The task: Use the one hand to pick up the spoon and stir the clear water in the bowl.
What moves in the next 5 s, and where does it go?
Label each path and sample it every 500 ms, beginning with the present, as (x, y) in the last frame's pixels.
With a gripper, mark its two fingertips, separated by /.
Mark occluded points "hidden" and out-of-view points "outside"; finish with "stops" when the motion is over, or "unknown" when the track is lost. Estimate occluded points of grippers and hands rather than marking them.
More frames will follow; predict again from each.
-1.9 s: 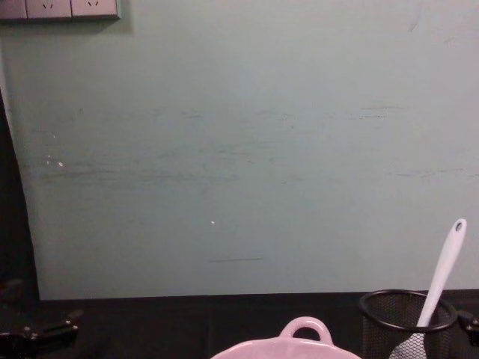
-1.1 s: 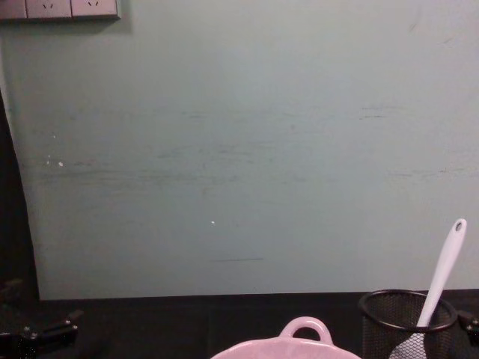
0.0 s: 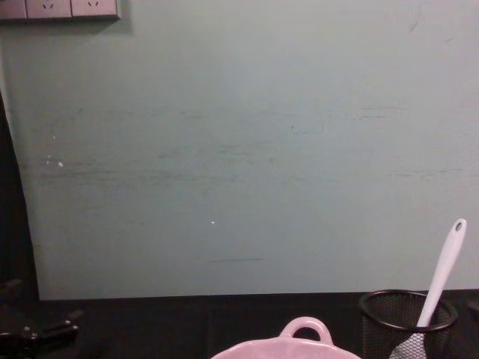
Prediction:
white silicone spatula: (425, 319) (425, 319) (425, 319) (425, 319) (425, 306) (425, 294) (425, 281) (420, 249) (415, 217) (414, 218) (376, 203)
robot's right gripper: outside (471, 282)/outside (455, 248)/outside (442, 223)/(466, 258) (433, 230)/(450, 253) (438, 239)/(444, 246) (434, 205)/(439, 206) (418, 141)/(423, 141) (417, 136)/(422, 136) (417, 138)/(422, 138) (372, 121)/(378, 120)

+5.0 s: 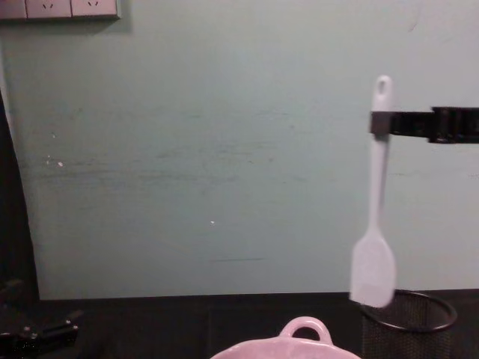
white silicone spatula: (376, 203) (303, 266) (264, 300) (273, 308) (293, 309) (255, 318) (288, 307) (314, 312) (252, 325) (245, 313) (306, 300)
robot's right gripper: (372, 121)/(378, 120) (279, 186)/(285, 183) (247, 227)/(253, 224) (275, 232)/(281, 229) (291, 236)/(298, 232) (229, 242)/(237, 237) (265, 237)/(272, 234) (305, 237)/(312, 234) (244, 246)/(251, 242) (242, 238)/(249, 235) (308, 227)/(315, 224)

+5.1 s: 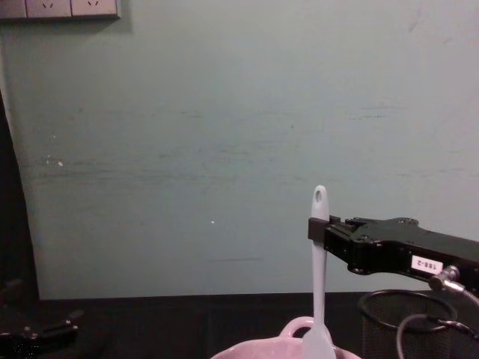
white silicone spatula: (319, 298) (273, 331) (228, 315) (293, 303) (311, 310) (253, 321) (245, 314) (296, 297) (289, 301) (264, 311) (258, 314)
robot's right gripper: (314, 227)/(321, 224) (261, 256)/(269, 251) (223, 236)/(231, 233) (288, 232)/(295, 230) (316, 231)/(323, 228) (233, 248)/(241, 244) (232, 236)/(239, 233) (298, 224)/(306, 222) (284, 245)/(291, 241) (203, 260)/(211, 255) (249, 244)/(256, 241)

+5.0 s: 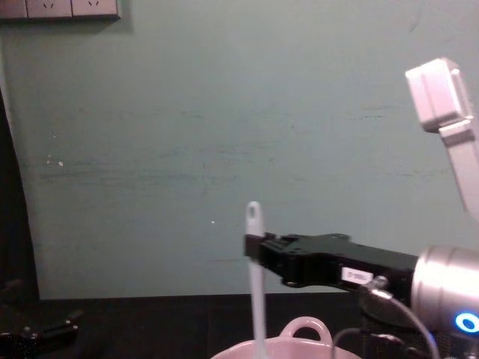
white silicone spatula: (258, 314) (309, 315) (272, 334) (229, 330) (270, 311) (299, 312) (245, 323) (241, 282) (270, 207) (311, 139) (366, 145)
robot's right gripper: (249, 244)/(256, 241) (309, 242)/(316, 239) (244, 263)/(251, 258) (199, 257)/(208, 252) (264, 241)/(272, 238) (295, 242)/(302, 239) (224, 256)/(231, 251) (204, 237)/(213, 232) (254, 140)/(262, 138) (301, 46)/(308, 45) (362, 58)/(368, 58)

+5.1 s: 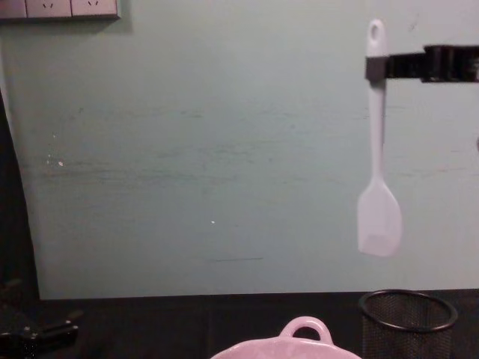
white silicone spatula: (377, 150) (400, 212) (404, 260) (408, 285) (411, 301) (418, 311) (423, 316) stops
robot's right gripper: (372, 69)/(378, 69) (396, 135)/(402, 134) (403, 187)/(408, 187) (413, 209)/(418, 210) (420, 225)/(425, 227) (416, 244)/(436, 252) (427, 274)/(465, 283) outside outside stops

